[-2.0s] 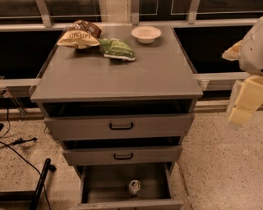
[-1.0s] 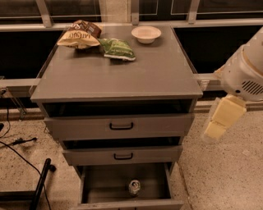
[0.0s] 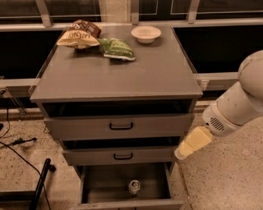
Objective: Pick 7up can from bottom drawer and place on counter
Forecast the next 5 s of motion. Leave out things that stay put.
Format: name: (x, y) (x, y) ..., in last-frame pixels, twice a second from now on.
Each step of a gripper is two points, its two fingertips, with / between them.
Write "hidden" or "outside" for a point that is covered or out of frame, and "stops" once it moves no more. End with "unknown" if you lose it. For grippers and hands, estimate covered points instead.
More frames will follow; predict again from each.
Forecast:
robot gripper: (178, 155)/(205, 114) (176, 157)/(204, 119) (169, 163)/(198, 131) (152, 172)/(186, 152) (141, 177)/(179, 163) (133, 179)/(175, 169) (131, 174)/(175, 172) (131, 173)/(172, 177) (134, 176)/(171, 186) (133, 179)/(169, 189) (130, 184)/(165, 192)

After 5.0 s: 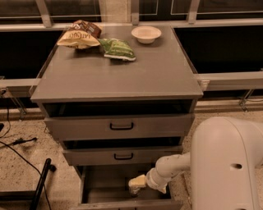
robot gripper: (130, 184)/(165, 192) (129, 184)/(162, 193) (128, 184)/(159, 194) (126, 183)/(157, 193) (123, 184)/(154, 193) (121, 185)/(151, 193) (118, 184)/(147, 192) (119, 186)/(145, 192) (122, 187)/(141, 192) (124, 188)/(139, 192) (125, 188)/(138, 192)

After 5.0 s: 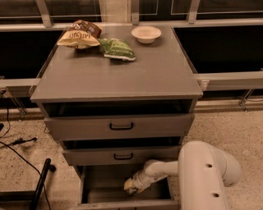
7up can: (132, 188) (132, 188) (132, 187) (132, 186) (133, 184) (134, 182) (137, 179) (139, 174) (138, 171) (135, 172) (131, 173)
robot gripper: (125, 188)/(138, 192) (125, 188)/(138, 192) (125, 187)/(138, 191) (125, 186)/(138, 189) (125, 184)/(138, 187) (126, 182)/(139, 185) (128, 178)/(141, 182) (130, 174)/(143, 178) (129, 169)/(143, 175) (125, 170)/(140, 177) (120, 171)/(138, 178)

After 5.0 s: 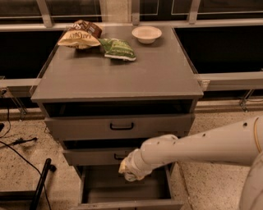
7up can: (131, 173) (136, 169) (140, 165) (140, 164) (143, 160) (148, 153) (151, 148) (147, 134) (143, 113) (141, 93) (136, 74)
robot gripper: (120, 171)/(138, 178) (126, 167)/(143, 175) (132, 163)/(148, 171) (133, 161)/(148, 169) (135, 156)/(151, 165) (141, 149)/(157, 159) (145, 144)/(161, 154) (139, 128)/(157, 139) (134, 106)/(154, 118) (130, 85)/(152, 99) (127, 67)/(148, 81)

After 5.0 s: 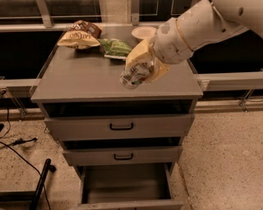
7up can: (136, 74) (132, 73) (127, 72) (124, 72) (124, 74) (122, 72) (121, 72) (121, 71) stops
robot gripper: (127, 67)/(148, 81) (122, 69)/(142, 79) (118, 72)/(136, 77) (115, 74)/(131, 75) (114, 76)/(129, 73) (113, 77)/(127, 71) (113, 78)/(126, 70) (113, 80)/(127, 70) (113, 81)/(127, 70) (113, 81)/(128, 71) (113, 82)/(129, 72)

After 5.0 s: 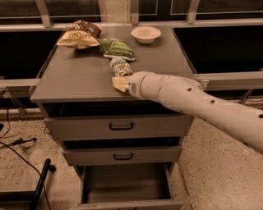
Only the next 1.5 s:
robot gripper: (113, 82)/(129, 72) (113, 82)/(129, 72) (109, 83)/(131, 73) (105, 84)/(134, 73)

